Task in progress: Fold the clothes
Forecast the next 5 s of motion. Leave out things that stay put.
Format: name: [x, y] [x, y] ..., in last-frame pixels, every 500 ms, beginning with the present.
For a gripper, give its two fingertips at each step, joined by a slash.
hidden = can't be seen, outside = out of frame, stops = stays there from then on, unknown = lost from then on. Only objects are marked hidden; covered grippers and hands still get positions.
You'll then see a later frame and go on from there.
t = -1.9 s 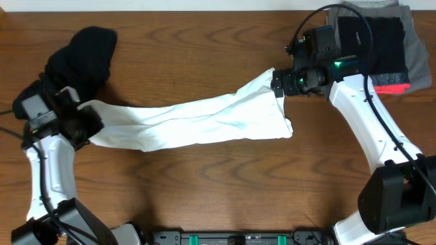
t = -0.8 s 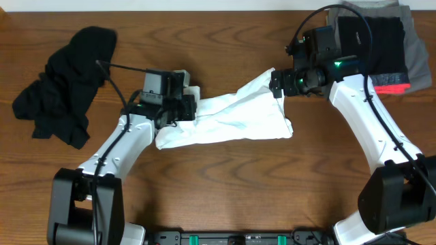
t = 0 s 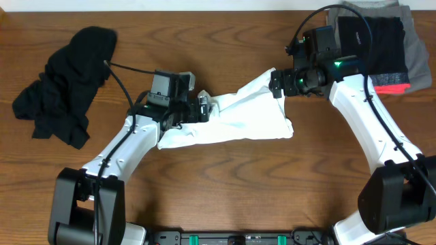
robot's left gripper: [186, 109]/[210, 108] [190, 110]/[212, 110] [216, 122]/[236, 126] [226, 118]/[246, 122] [204, 108]/[210, 108] [224, 114]/[225, 114] [235, 123]/[236, 123] [236, 107]/[237, 107] [178, 118]/[179, 118] [162, 123]/[163, 123] [161, 127]/[162, 127]
robot's right gripper: [270, 86]/[301, 82] [270, 85]/[301, 82] [270, 85]/[301, 82] [281, 80]/[312, 79] [294, 73]/[318, 74] [293, 73]/[319, 74] [292, 74]/[320, 75] [292, 75]/[320, 76] [282, 81]/[308, 83] [272, 92]/[294, 95] [264, 100]/[283, 103]

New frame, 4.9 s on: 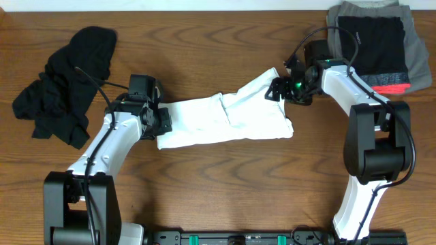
white garment: [229, 117] [229, 117] [242, 114] [236, 114] [229, 112] [220, 110] [214, 113] [205, 118] [201, 118] stops
robot's left gripper: [161, 126]/[162, 126] [161, 132]/[161, 132] [162, 134]/[163, 134] [166, 130]/[166, 130] [166, 129]/[167, 129] [168, 127]/[168, 127] [170, 127]/[170, 127] [170, 127]/[171, 127] [170, 127]/[171, 127] [170, 127]/[171, 127] [140, 115]/[140, 114]
robot's right gripper: [266, 97]/[285, 101] [264, 108]/[271, 109] [285, 106]/[285, 106] [282, 92]/[282, 92] [245, 89]/[245, 89] [221, 87]/[221, 87] [212, 89]/[212, 89] [194, 101]/[194, 101] [179, 110]/[189, 103] [192, 101]/[205, 93] [198, 108]/[214, 98]

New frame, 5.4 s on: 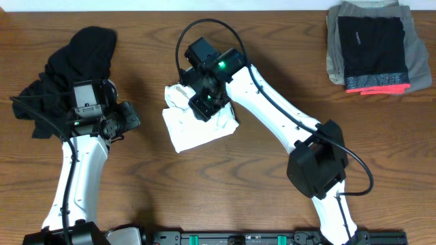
white garment: [198, 118] [198, 122] [196, 127] [196, 127] [196, 127] [196, 127] [197, 122] [199, 117] [224, 106] [225, 106] [226, 100]
robot's left gripper: [129, 115]/[130, 115] [129, 115]/[130, 115] [128, 116]/[128, 115] [120, 115]/[121, 115] [97, 121]/[97, 120] [106, 118]/[106, 117] stops
robot's right gripper: [197, 117]/[207, 108] [184, 138]/[185, 136] [177, 150]/[192, 131] [190, 134]/[190, 134] [175, 152]/[176, 151] [178, 115]/[193, 102] [216, 140]/[216, 140] [227, 128]/[227, 128] [246, 77]/[260, 73] [220, 102]/[244, 98] [226, 134]/[228, 134]

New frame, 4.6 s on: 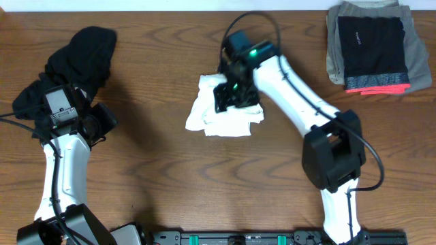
white garment: [225, 106] [227, 98] [229, 90] [231, 82] [230, 82] [228, 82] [228, 82] [228, 82] [234, 81] [241, 80] [289, 38]
robot's right gripper: [217, 111]/[236, 108] [230, 136]/[232, 135] [252, 102]/[259, 102] [248, 87]/[269, 94] [238, 86]/[259, 98] [237, 92]/[260, 103] [234, 82]/[260, 90] [236, 89]/[263, 98] [248, 92]/[259, 96] [264, 87]/[264, 87] [300, 26]/[300, 26]

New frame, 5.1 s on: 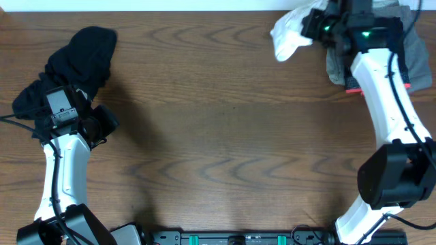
white garment: [300, 28] [340, 14] [362, 12] [369, 29] [370, 42] stops
robot's left gripper: [108, 122]/[111, 120] [107, 120]/[110, 118] [105, 115]/[108, 114] [105, 115]/[107, 113] [105, 114]/[107, 113] [105, 115]/[107, 113] [105, 114]/[107, 112] [103, 112]/[107, 110] [92, 120]/[117, 102] stops
robot's right gripper: [309, 19]/[309, 19] [363, 4]/[363, 4] [384, 4]/[384, 4] [381, 31]/[383, 33] [363, 69]/[377, 81] [395, 14]/[429, 18] [371, 39]/[403, 40] [369, 40]/[400, 41] outside outside [353, 8]/outside

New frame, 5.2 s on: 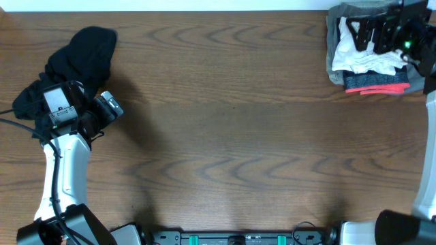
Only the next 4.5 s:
robot's left gripper: [92, 120]/[117, 102] [93, 120]/[118, 102] [92, 120]/[117, 102] [92, 120]/[117, 102] [92, 120]/[117, 102] [92, 120]/[118, 102] [92, 120]/[118, 102] [84, 121]/[112, 103] [108, 126]/[143, 124] [121, 129]/[157, 133]
robot's right gripper: [347, 21]/[385, 10] [342, 47]/[393, 27] [324, 107]/[365, 100] [315, 132]/[353, 126] [316, 138]/[353, 133] stops

